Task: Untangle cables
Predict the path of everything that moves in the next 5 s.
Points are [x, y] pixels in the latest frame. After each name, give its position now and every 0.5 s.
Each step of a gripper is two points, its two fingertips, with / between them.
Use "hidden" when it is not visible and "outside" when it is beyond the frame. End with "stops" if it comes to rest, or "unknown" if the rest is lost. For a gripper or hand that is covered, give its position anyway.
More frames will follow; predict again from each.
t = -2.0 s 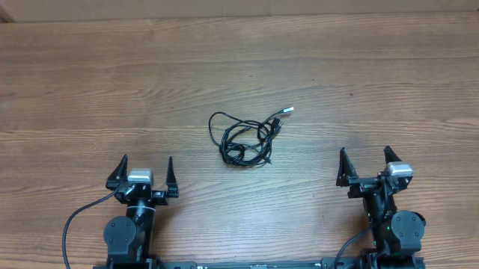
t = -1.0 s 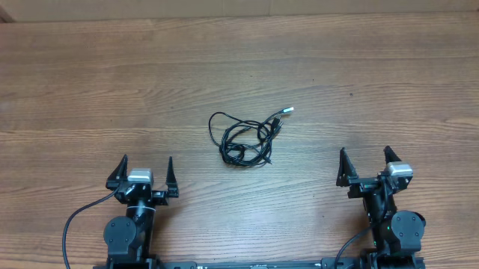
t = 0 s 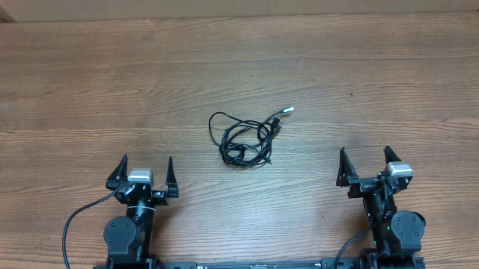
robot's left gripper: [129, 156]/[170, 159] [129, 156]/[170, 159] [129, 156]/[170, 159] [131, 157]/[172, 161] [132, 163]/[173, 167] [134, 159]/[174, 163] [143, 153]/[180, 155] [172, 151]/[205, 161] [174, 151]/[207, 160] [170, 132]/[206, 141] [187, 123]/[223, 136]

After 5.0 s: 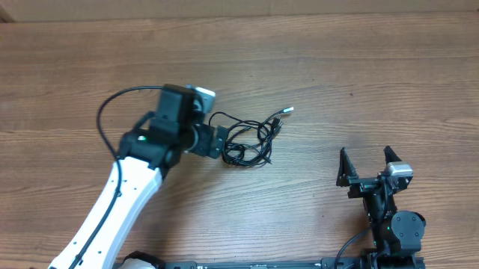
robot's left gripper: [187, 123]/[223, 136] [203, 129]/[237, 144] [203, 132]/[237, 147] [202, 134]/[236, 149] [202, 135]/[236, 150] [203, 135]/[237, 150] [204, 138]/[237, 152] [205, 137]/[237, 151] [208, 140]/[240, 153] [216, 135]/[243, 145] [227, 138]/[243, 144]

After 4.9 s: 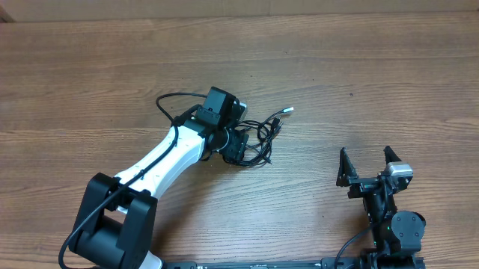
tangled black cables: [249, 140] [252, 142] [248, 143] [248, 144] [248, 146] [247, 144] [247, 142] [247, 134] [256, 133] [255, 132] [250, 131]
robot's left gripper: [222, 138]/[243, 145] [242, 144]/[243, 144] [249, 137]/[249, 137] [248, 136]/[248, 136] [254, 137]/[254, 137] [255, 136]/[255, 136] [251, 134]/[251, 134] [250, 123]/[250, 123] [260, 124]/[260, 124] [256, 114]/[256, 114] [261, 118]/[261, 118]
robot's right gripper: [345, 151]/[385, 148] [345, 151]/[385, 148] [345, 151]/[385, 148] [345, 151]/[385, 148] [317, 169]/[338, 157] [303, 192]/[319, 164] [302, 165]/[323, 142] [280, 149]/[305, 121] [267, 157]/[277, 127] [259, 163]/[262, 136] [255, 154]/[257, 137]

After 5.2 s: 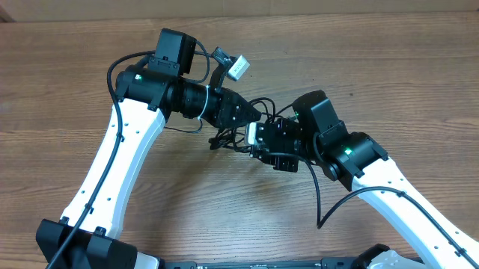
tangled black cables: [249, 130] [251, 133] [249, 136] [247, 125] [188, 162] [209, 149] [231, 122] [233, 110] [240, 120] [242, 129] [242, 129]
robot's left gripper: [263, 118]/[263, 118] [263, 118]/[263, 118] [242, 113]/[242, 113] [225, 122]/[225, 122] [212, 130]/[212, 130] [226, 124]/[226, 124] [230, 94]/[230, 94] [236, 82]/[236, 82] [208, 91]/[210, 91] [208, 102]/[216, 103] [243, 103]/[251, 105]
robot's right gripper: [253, 153]/[254, 141] [253, 148]/[253, 148] [259, 133]/[259, 133] [295, 97]/[295, 97] [315, 88]/[315, 88] [297, 111]/[329, 93] [282, 130]/[310, 111] [269, 137]/[291, 120] [268, 137]/[290, 120] [269, 136]/[291, 119] [270, 134]/[294, 117]

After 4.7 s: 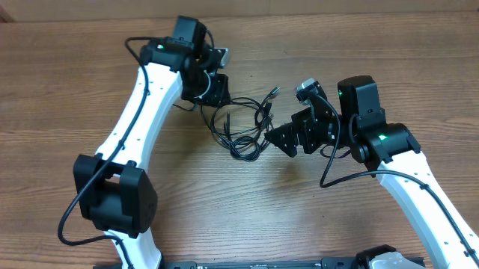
tangled black cables: [242, 129] [242, 129] [242, 129] [242, 129] [242, 129] [243, 129] [244, 129] [242, 134] [236, 103] [244, 94] [232, 96]
robot's left gripper: [222, 100]/[231, 101] [252, 113]/[256, 115] [255, 108]/[267, 113] [256, 108]/[269, 114] [254, 112]/[266, 117] [257, 114]/[266, 118] [259, 116]/[268, 120] [263, 119]/[263, 119] [246, 77]/[246, 77] [244, 86]/[245, 86] [232, 80]/[232, 80]
robot's right gripper: [269, 135]/[292, 118] [277, 127]/[305, 114] [298, 112]/[329, 110] [299, 108]/[331, 107] [299, 106]/[331, 105] [299, 106]/[330, 105] [299, 106]/[330, 105] [302, 107]/[328, 106] [301, 107]/[327, 106] [282, 97]/[301, 87] [276, 107]/[281, 86]

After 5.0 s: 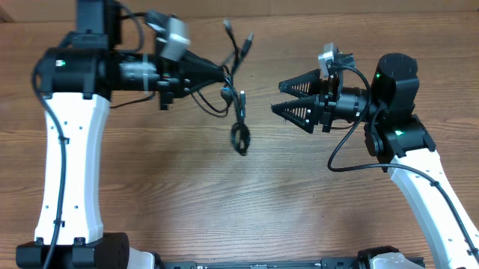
tangled black cables: [232, 96] [231, 90] [250, 101] [259, 107] [268, 114] [269, 114] [270, 115] stops
robot's left gripper: [232, 80]/[232, 80] [226, 76]/[226, 76] [251, 89]/[251, 89] [265, 96]/[265, 96] [275, 103]/[275, 104] [278, 106]/[278, 106] [278, 106]/[278, 106] stops
robot's right gripper: [276, 107]/[281, 86] [278, 100]/[279, 87] [279, 99]/[280, 83] [281, 96]/[281, 79] [281, 91]/[282, 84] [281, 91]/[281, 85] [281, 97]/[281, 79] [281, 102]/[282, 74] [281, 85]/[284, 66] [283, 89]/[283, 73] [282, 87]/[282, 87]

